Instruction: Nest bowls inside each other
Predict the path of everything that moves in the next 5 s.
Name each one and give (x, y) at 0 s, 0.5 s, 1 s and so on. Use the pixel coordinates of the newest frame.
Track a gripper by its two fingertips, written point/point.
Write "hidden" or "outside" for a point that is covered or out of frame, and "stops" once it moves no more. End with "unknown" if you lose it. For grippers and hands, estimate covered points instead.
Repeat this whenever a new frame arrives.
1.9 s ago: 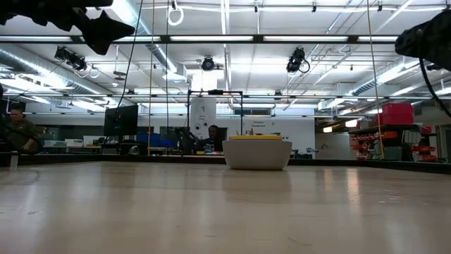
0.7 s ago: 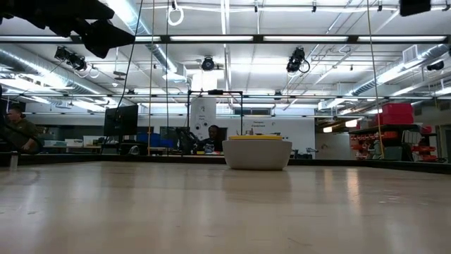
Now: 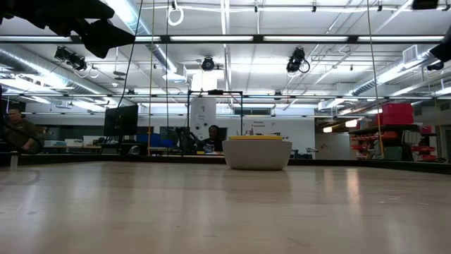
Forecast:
robot's left gripper: (133, 40)/(113, 17) (133, 40)/(113, 17) (133, 40)/(112, 16) (132, 40)/(112, 17) (132, 41)/(112, 17) (132, 41)/(112, 17) (132, 41)/(112, 17) (131, 38)/(112, 15) (87, 49)/(42, 18) (100, 52)/(69, 29) (118, 75)/(98, 58)
robot's right gripper: outside outside/(372, 13) (338, 57)/(332, 66) (331, 81)/(331, 90) (334, 92)/(336, 98) (348, 88)/(341, 96) stops

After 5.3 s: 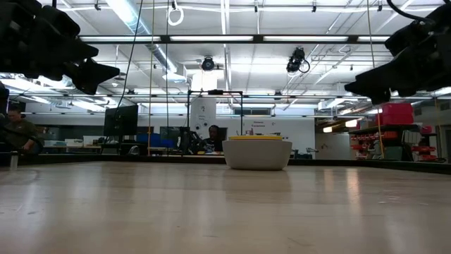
robot's right gripper: (354, 83)/(344, 91) (368, 76)/(351, 86) (349, 82)/(344, 87) (352, 83)/(343, 91) (352, 84)/(342, 91) (369, 86)/(353, 96) (366, 90)/(352, 97) (365, 61)/(352, 68) (371, 55)/(354, 62) (370, 60)/(354, 66) (373, 59)/(355, 64)

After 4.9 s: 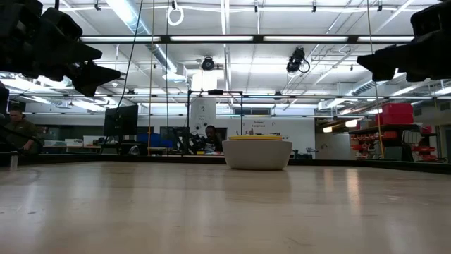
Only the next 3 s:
robot's right gripper: (374, 57)/(357, 62) (372, 61)/(354, 67) (367, 63)/(350, 71) stops

